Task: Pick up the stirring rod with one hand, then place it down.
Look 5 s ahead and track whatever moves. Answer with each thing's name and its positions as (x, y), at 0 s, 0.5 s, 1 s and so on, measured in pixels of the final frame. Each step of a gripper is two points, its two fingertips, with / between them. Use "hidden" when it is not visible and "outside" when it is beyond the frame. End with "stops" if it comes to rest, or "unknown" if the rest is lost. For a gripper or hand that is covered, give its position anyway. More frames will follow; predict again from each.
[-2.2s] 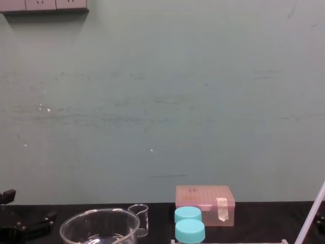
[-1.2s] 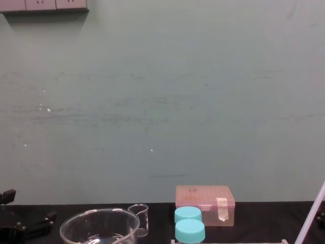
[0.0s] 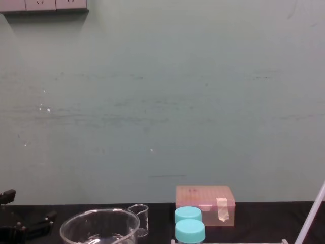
right gripper: outside outside outside outside (310, 178)/(324, 167) (299, 178)/(324, 167) (294, 179)/(324, 170) (294, 182)/(324, 173) (294, 185)/(324, 177) (297, 189)/(324, 183) (303, 194)/(324, 189)

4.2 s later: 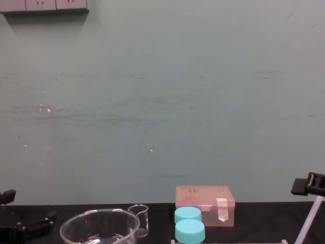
white stirring rod: (306, 227) (305, 227) (305, 227) (304, 228) (303, 227) (304, 205) (305, 175) (300, 127) (268, 121) (267, 129) (267, 135)
right gripper: (294, 186)/(324, 179) (300, 191)/(324, 185) (305, 196)/(324, 191) (310, 200)/(318, 198) (312, 199)/(316, 198) (318, 171)/(322, 171) outside (314, 86)/(317, 88) (274, 86)/(276, 87) (267, 96)/(270, 96) (265, 102)/(267, 102)

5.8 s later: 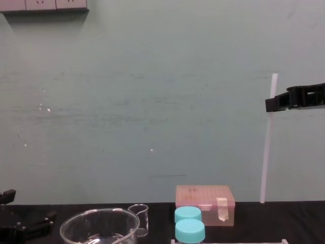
white stirring rod: (269, 138) (268, 137) (268, 137) (268, 137) (268, 136) (268, 133) (295, 117) (307, 129) (297, 163) (295, 177) (293, 192)
right gripper: (267, 106)/(269, 105) (266, 105)/(269, 104) (266, 105)/(268, 104) (266, 105)/(268, 104) (266, 104)/(268, 103) (268, 99)/(270, 99) (297, 80)/(300, 81) (311, 85)/(313, 86) (300, 118)/(303, 117) (296, 134)/(299, 133) (293, 151)/(297, 148)

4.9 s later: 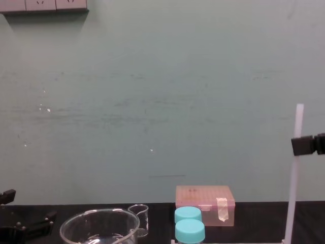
white stirring rod: (293, 189) (290, 203) (288, 216) (287, 227) (287, 232) (287, 232) (281, 235) (275, 239) (277, 241) stops
right gripper: (294, 147)/(297, 145) (291, 163)/(296, 160) (288, 179)/(295, 174) (285, 191)/(293, 185) (285, 197)/(293, 191) (285, 197)/(293, 191) (277, 201)/(287, 189) (274, 206)/(290, 185) (274, 174)/(289, 159) (280, 161)/(289, 150) (289, 154)/(291, 145)

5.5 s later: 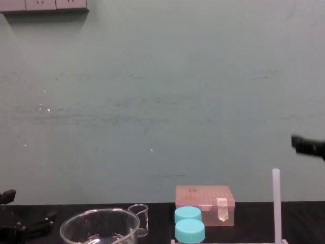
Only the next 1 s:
right gripper: (297, 148)/(292, 141) (301, 161)/(297, 155) (305, 175)/(302, 169)

